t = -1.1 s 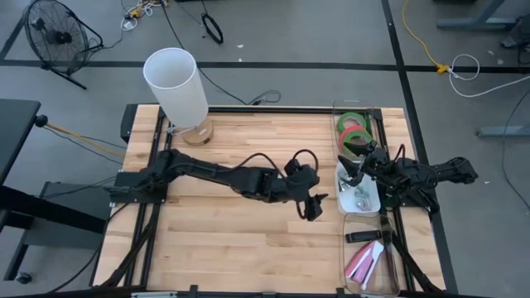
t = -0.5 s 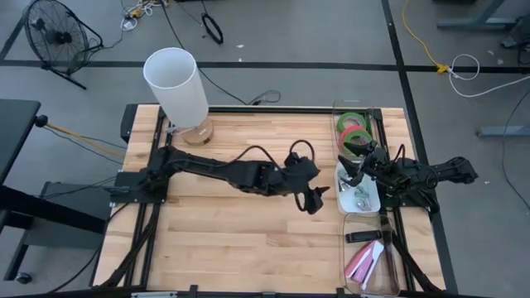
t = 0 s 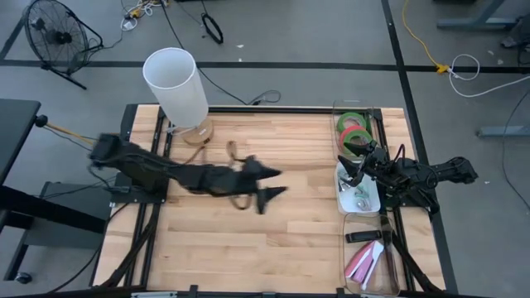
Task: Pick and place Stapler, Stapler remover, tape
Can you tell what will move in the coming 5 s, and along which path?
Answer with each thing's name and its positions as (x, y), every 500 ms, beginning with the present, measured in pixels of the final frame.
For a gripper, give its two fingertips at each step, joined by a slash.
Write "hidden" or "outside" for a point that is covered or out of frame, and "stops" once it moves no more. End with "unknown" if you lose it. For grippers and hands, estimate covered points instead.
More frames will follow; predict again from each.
robot's left gripper: (286, 174)/(290, 189) (239, 176)/(239, 191) (212, 154)/(212, 166) (206, 155)/(206, 166) (200, 143)/(201, 154) stops
robot's right gripper: (337, 155)/(343, 144) (337, 155)/(343, 144) (337, 155)/(343, 144) (338, 155)/(343, 143) (334, 163)/(338, 151) (329, 175)/(331, 161) stops

